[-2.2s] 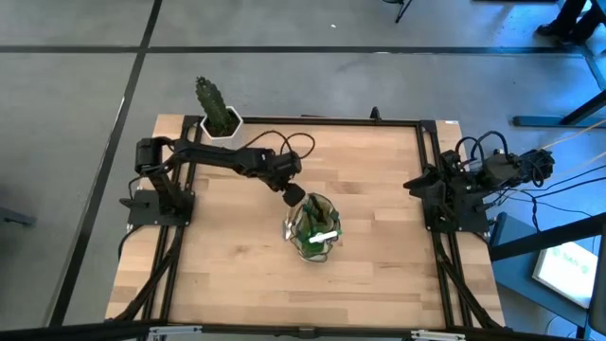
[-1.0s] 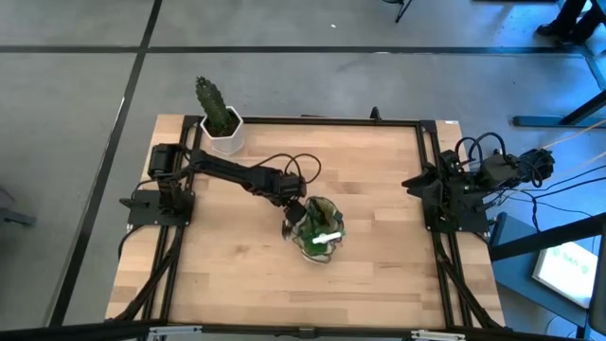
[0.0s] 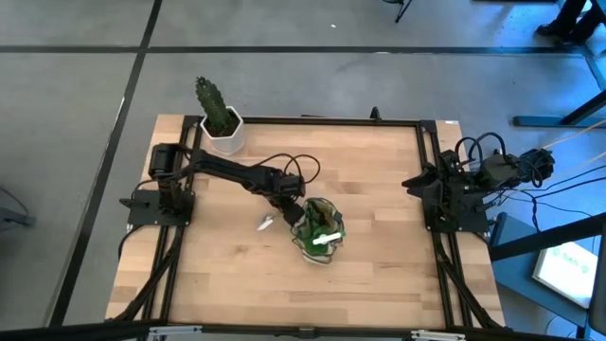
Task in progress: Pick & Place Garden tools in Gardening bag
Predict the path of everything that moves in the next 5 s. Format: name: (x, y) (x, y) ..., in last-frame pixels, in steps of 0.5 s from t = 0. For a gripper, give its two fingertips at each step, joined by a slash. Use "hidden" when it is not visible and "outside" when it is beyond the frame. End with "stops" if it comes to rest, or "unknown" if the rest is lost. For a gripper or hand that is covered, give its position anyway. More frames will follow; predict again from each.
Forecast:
small trowel with wooden handle: (272, 217) (272, 207) (299, 192) (325, 199) (334, 203) (327, 204) (323, 208) (321, 214) stops
robot's left gripper: (288, 204)/(289, 206) (287, 191)/(289, 193) (309, 167)/(311, 169) (335, 186)/(335, 189) (347, 188)/(348, 191) (332, 185)/(335, 187) (326, 188)/(328, 191) (332, 194)/(337, 200) (333, 191)/(340, 200) (341, 211)/(342, 220) (343, 186)/(342, 192)

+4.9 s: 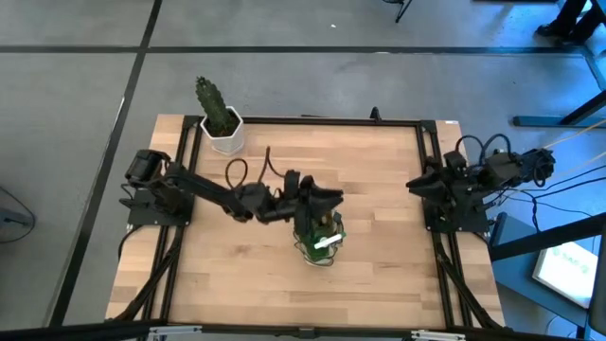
robot's left gripper: (342, 194)/(342, 200) (345, 171)/(344, 175) (346, 172)/(344, 175) (344, 152)/(344, 154) (341, 148)/(342, 149) (340, 146)/(341, 148) (339, 147)/(341, 148) (338, 150)/(340, 151) (339, 153)/(341, 154) stops
robot's right gripper: (408, 192)/(404, 186) (422, 175)/(422, 174) (411, 200)/(411, 200) (419, 196)/(419, 195) (435, 186)/(435, 186) (449, 182)/(449, 181) (429, 199)/(429, 199) (409, 212)/(409, 212) (401, 214)/(401, 214) (389, 216)/(389, 216) (386, 206)/(386, 206)

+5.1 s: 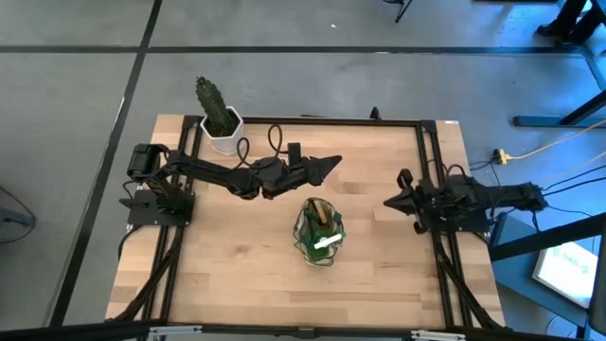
robot's left gripper: (339, 157)/(341, 157) (339, 158)/(341, 158) (342, 162)/(344, 164) (340, 180)/(340, 180) (304, 179)/(304, 179) (274, 178)/(274, 178) (258, 180)/(258, 180) (246, 183)/(246, 183) (240, 184)/(240, 184) (238, 193)/(238, 193) (240, 195)/(240, 195)
robot's right gripper: (385, 204)/(385, 204) (381, 202)/(381, 202) (380, 188)/(380, 188) stops

